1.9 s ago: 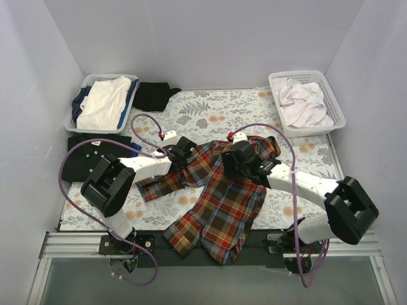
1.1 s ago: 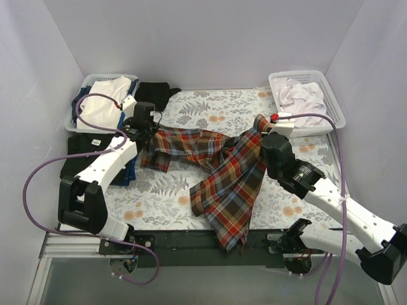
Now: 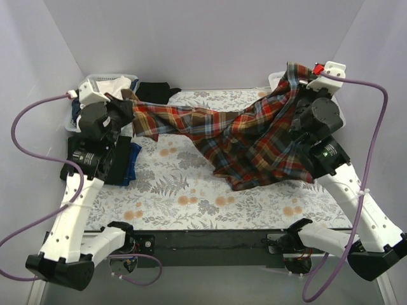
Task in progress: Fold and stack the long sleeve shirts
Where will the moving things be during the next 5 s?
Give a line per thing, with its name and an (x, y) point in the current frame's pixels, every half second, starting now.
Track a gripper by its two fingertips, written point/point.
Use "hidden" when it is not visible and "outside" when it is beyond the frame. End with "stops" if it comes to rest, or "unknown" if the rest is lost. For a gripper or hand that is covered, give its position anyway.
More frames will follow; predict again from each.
red plaid long sleeve shirt: (243, 136) (223, 139) (210, 142) (210, 143) (209, 144) (209, 144) (210, 145) (213, 149) (217, 155) stops
robot's left gripper: (129, 101)/(130, 100) (136, 156)/(138, 154) (131, 155)/(146, 143) (152, 152)/(166, 141) (153, 143)/(168, 133) (162, 137)/(171, 134) (162, 147)/(163, 147) (149, 159)/(150, 158) (147, 153)/(154, 147) (159, 154)/(168, 148) (161, 148)/(171, 141)
robot's right gripper: (314, 79)/(314, 79) (247, 61)/(247, 61) (216, 80)/(216, 80) (206, 78)/(206, 78) (214, 77)/(232, 71) (246, 132)/(265, 131) (251, 178)/(267, 177) (266, 188)/(266, 188) (272, 178)/(280, 182) (248, 153)/(262, 157) (233, 142)/(242, 146)

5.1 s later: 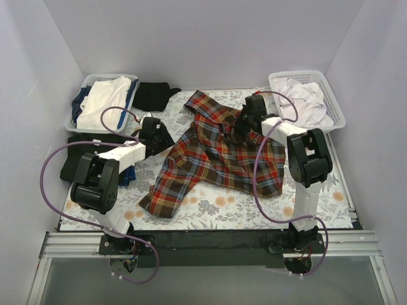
red plaid long sleeve shirt: (217, 155) (219, 151) (221, 148) (221, 149) (221, 149) (220, 152) (222, 162) (222, 162) (222, 162) (218, 160) (211, 160)
robot's left gripper: (163, 148)/(173, 142) (163, 150)/(175, 144) (165, 144)/(179, 137) (176, 141)/(187, 137) (185, 148)/(186, 148) (170, 155)/(171, 155) (171, 138)/(184, 135) (185, 138)/(197, 136) (192, 135)/(193, 135) (156, 142)/(157, 141) (134, 147)/(135, 147)
robot's right gripper: (233, 125)/(233, 125) (266, 67)/(266, 67) (286, 73)/(293, 81) (225, 76)/(239, 79) (198, 138)/(209, 134) (223, 150)/(223, 150) (234, 168)/(234, 168) (233, 168)/(233, 168) (233, 168)/(233, 168) (227, 164)/(231, 163) (247, 130)/(260, 131)

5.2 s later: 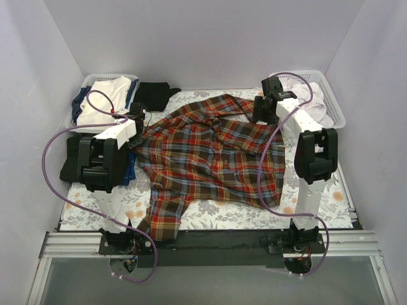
red plaid long sleeve shirt: (207, 159) (207, 159) (207, 159) (206, 160) (204, 160) (203, 160) (204, 159) (207, 155) (211, 150) stops
robot's left gripper: (131, 148)/(132, 147) (131, 148)/(132, 147) (130, 148)/(132, 147) (130, 148)/(131, 147) (127, 148)/(128, 147) (127, 148)/(128, 147) (127, 148)/(128, 147) (128, 147)/(129, 146) (130, 146)/(143, 138) (138, 155)/(151, 145) (151, 172)/(163, 161)
robot's right gripper: (255, 122)/(267, 124) (252, 139)/(264, 140) (258, 140)/(260, 140) (261, 116)/(265, 117) (251, 151)/(257, 152) (248, 149)/(252, 150) (254, 130)/(254, 130) (277, 87)/(277, 87) (269, 66)/(272, 68) (269, 77)/(279, 80) (267, 162)/(279, 166)

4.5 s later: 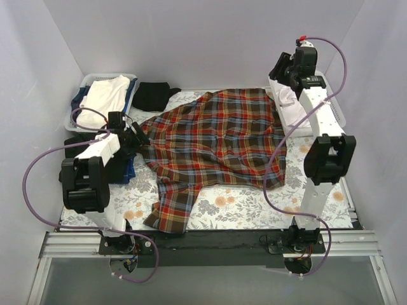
robot's left gripper: (137, 154)/(150, 144) (150, 171)/(163, 160) (158, 176)/(162, 172) (158, 177)/(159, 176) (150, 187)/(163, 174) (155, 200)/(168, 188) (166, 214)/(170, 211) (185, 157)/(186, 156) (173, 163)/(191, 157) (168, 196)/(185, 190) (177, 199)/(178, 198)
robot's right gripper: (270, 74)/(279, 77) (267, 160)/(278, 164) (267, 174)/(281, 180) (272, 187)/(275, 188) (275, 193)/(275, 193) (275, 189)/(277, 190) (275, 188)/(277, 189) (275, 185)/(277, 186) (275, 178)/(277, 178) stops

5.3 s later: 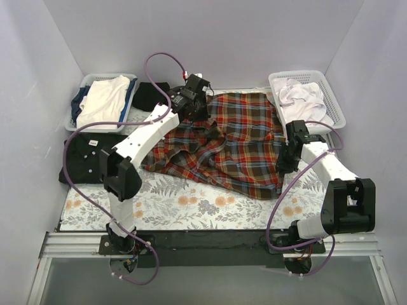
red plaid long sleeve shirt: (219, 144) (219, 144) (219, 144) (220, 144) (224, 145) (224, 145) (221, 144) (221, 145) (222, 146) (222, 147) (223, 152)
robot's left gripper: (205, 118)/(206, 118) (180, 128)/(200, 124) (140, 165)/(159, 156) (132, 174)/(149, 161) (139, 175)/(154, 161) (148, 158)/(149, 157) (139, 152)/(140, 151) (142, 159)/(144, 158) (143, 161)/(144, 160) (135, 163)/(136, 162) (128, 175)/(140, 168)
robot's right gripper: (277, 171)/(279, 172) (277, 168)/(280, 169) (271, 179)/(278, 181) (269, 189)/(272, 190) (284, 187)/(286, 187) (294, 185)/(296, 186) (300, 181)/(302, 182) (279, 183)/(290, 188) (281, 190)/(281, 190) (296, 188)/(296, 188) (306, 195)/(306, 195)

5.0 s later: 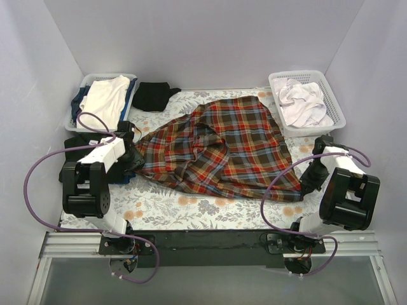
red plaid long sleeve shirt: (223, 152) (225, 153) (225, 151) (224, 147) stops
robot's left gripper: (131, 174)/(139, 169) (137, 162)/(150, 151) (147, 170)/(160, 159) (147, 157)/(160, 148) (148, 131)/(161, 123) (140, 133)/(156, 125) (147, 168)/(163, 158) (151, 165)/(164, 155) (150, 167)/(158, 161) (152, 164)/(153, 163) (148, 161)/(149, 160)
robot's right gripper: (304, 195)/(304, 195) (305, 187)/(313, 193) (283, 167)/(293, 170) (262, 162)/(272, 163) (255, 144)/(263, 146) (254, 133)/(262, 134) (257, 132)/(266, 134) (260, 145)/(269, 146) (263, 145)/(271, 146) (266, 146)/(274, 147) (277, 179)/(287, 182)

